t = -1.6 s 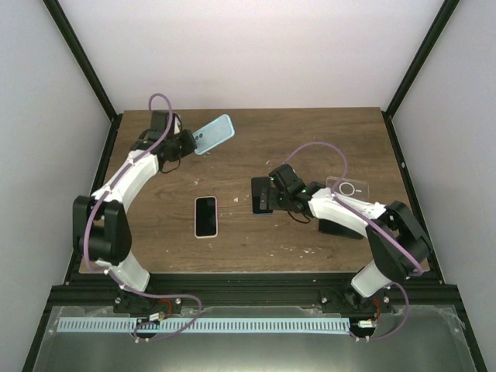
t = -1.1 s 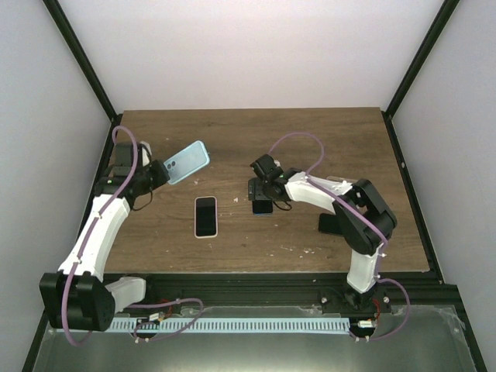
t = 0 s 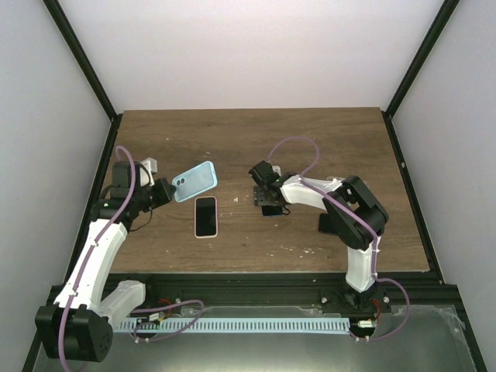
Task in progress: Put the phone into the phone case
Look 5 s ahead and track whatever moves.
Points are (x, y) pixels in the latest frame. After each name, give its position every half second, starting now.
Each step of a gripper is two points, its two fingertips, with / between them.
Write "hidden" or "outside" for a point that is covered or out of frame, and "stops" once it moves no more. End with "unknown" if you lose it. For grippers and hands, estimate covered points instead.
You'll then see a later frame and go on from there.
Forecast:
light blue phone case: (195, 181) (226, 205) (252, 226) (255, 235) (256, 237) (256, 237) (256, 237) (256, 237) (256, 237) (259, 237) (262, 237)
blue-edged smartphone: (270, 198) (285, 199) (298, 201) (297, 201) (295, 201) (287, 210) (266, 224) (253, 232) (253, 236) (257, 237) (260, 237)
robot's left gripper: (174, 188)/(174, 188) (212, 196)/(212, 196) (241, 203)/(241, 203) (252, 212)/(253, 214) (242, 185)/(253, 195) (213, 186)/(236, 192) (204, 198)/(226, 199) (203, 206)/(222, 203) (205, 209)/(223, 205) (208, 210)/(224, 206) (211, 211)/(226, 208)
robot's right gripper: (260, 197)/(281, 196) (282, 199)/(303, 200) (288, 198)/(308, 201) (287, 198)/(307, 201) (284, 198)/(304, 201) (277, 209)/(297, 211) (253, 224)/(273, 224) (240, 235)/(261, 233) (243, 236)/(264, 234) (245, 237)/(266, 234) (243, 235)/(270, 231)

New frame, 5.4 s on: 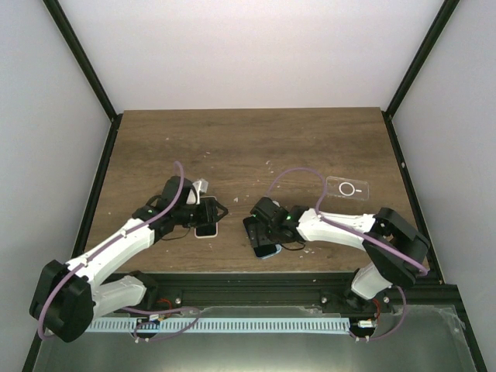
light blue phone case: (262, 237) (255, 239) (247, 239) stops
blue-edged smartphone: (260, 236) (251, 237) (243, 237) stops
robot's left gripper: (216, 215)/(227, 211) (216, 207)/(227, 204) (219, 226)/(227, 224) (225, 237)/(232, 235) (229, 243)/(235, 241) (235, 244)/(236, 244) (232, 240)/(239, 238) (226, 245)/(234, 244) (230, 246)/(235, 245) (235, 247)/(238, 246) (236, 247)/(239, 246)
robot's right gripper: (252, 238)/(278, 235) (248, 242)/(269, 240) (247, 240)/(260, 241) (251, 243)/(259, 244) (253, 245)/(260, 246) (251, 246)/(258, 247) stops

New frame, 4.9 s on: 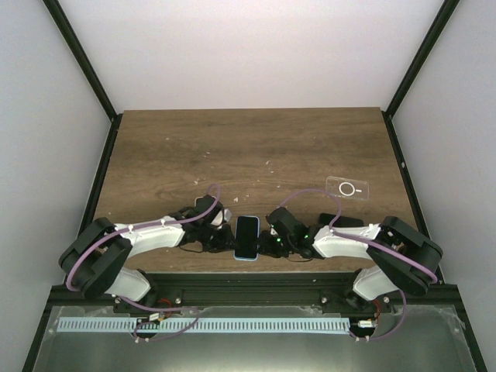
light blue phone case: (246, 239) (246, 239) (246, 238) (246, 238) (246, 237) (244, 236) (243, 236) (242, 233) (240, 230) (233, 219) (229, 214)
blue-edged smartphone: (246, 238) (246, 238) (246, 238) (246, 238) (246, 237) (244, 236) (243, 236) (242, 233) (240, 230) (233, 219) (229, 214)
robot's left gripper: (236, 247)/(239, 247) (236, 247)/(240, 246) (233, 233)/(240, 230) (230, 233)/(235, 231) (232, 239)/(237, 237) (234, 239)/(238, 237) (233, 238)/(238, 237) (233, 238)/(237, 236) (228, 231)/(236, 228) (208, 198)/(216, 193) (214, 196)/(214, 193)
robot's right gripper: (252, 248)/(257, 250) (254, 248)/(257, 249) (255, 240)/(263, 242) (251, 237)/(261, 240) (246, 234)/(258, 239) (244, 230)/(255, 237) (242, 231)/(250, 237) (246, 236)/(248, 237) (245, 233)/(247, 234) (240, 224)/(241, 224) (236, 216)/(237, 216)

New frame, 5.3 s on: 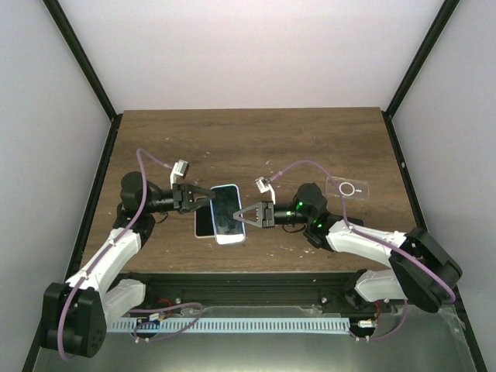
light blue phone case: (228, 214) (227, 214) (227, 210) (229, 200) (231, 193) (232, 191) (233, 186) (232, 188) (232, 191) (231, 193) (238, 209)
blue-edged smartphone: (228, 214) (227, 214) (227, 210) (229, 200) (231, 192) (232, 190) (233, 186) (232, 187) (232, 191) (231, 193) (238, 209)
robot's left gripper: (215, 196)/(214, 194) (215, 196)/(215, 196) (215, 199)/(215, 194) (219, 211)/(219, 205) (222, 210)/(222, 209) (223, 207)/(223, 205) (224, 202)/(224, 201) (224, 205)/(224, 204) (223, 206)/(223, 206) (221, 210)/(223, 207) (212, 213)/(224, 207)
robot's right gripper: (234, 215)/(234, 215) (233, 216)/(234, 216) (233, 211)/(233, 211) (235, 196)/(236, 197) (239, 193)/(239, 194) (236, 202)/(239, 209) (237, 209)/(240, 214) (237, 207)/(239, 211) (239, 209)/(240, 211) (239, 211)/(240, 212) (245, 225)/(246, 226)

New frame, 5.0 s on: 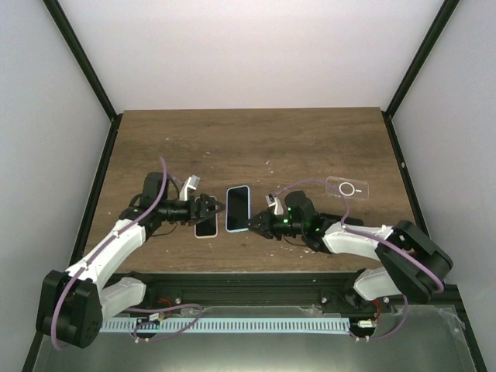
light blue phone case: (238, 208) (240, 219) stops
blue-edged smartphone: (238, 208) (240, 219) (242, 222) stops
clear case with white ring: (347, 188) (347, 188) (347, 188) (347, 188) hidden (347, 188) (342, 188) (329, 190) (312, 209) (296, 214) (288, 213)
robot's left gripper: (213, 213)/(224, 207) (201, 208)/(218, 205) (199, 204)/(217, 203) (197, 201)/(215, 202) stops
robot's right gripper: (245, 224)/(246, 225) (246, 235)/(248, 236) (246, 226)/(261, 234) (280, 193)/(304, 205) (318, 185)/(332, 187) (323, 186)/(329, 186) (322, 187)/(323, 187) (310, 177)/(310, 177) (294, 194)/(294, 194) (282, 197)/(282, 197) (277, 182)/(278, 196)

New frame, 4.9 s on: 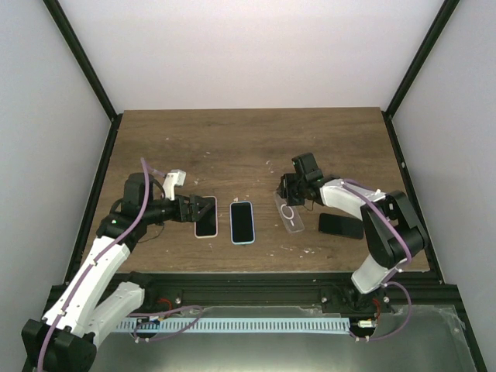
black smartphone: (341, 226) (341, 226) (341, 226) (341, 226) (341, 226) (343, 224) (347, 220) (346, 216) (344, 212) stops
robot's right gripper: (278, 191)/(278, 192) (281, 170)/(291, 189) (292, 175)/(315, 168) (310, 227)/(324, 208) (325, 236)/(336, 216) (324, 236)/(333, 215) (326, 219)/(337, 202) (334, 232)/(350, 211) (333, 219)/(347, 204) (322, 200)/(337, 190) (325, 216)/(344, 201)

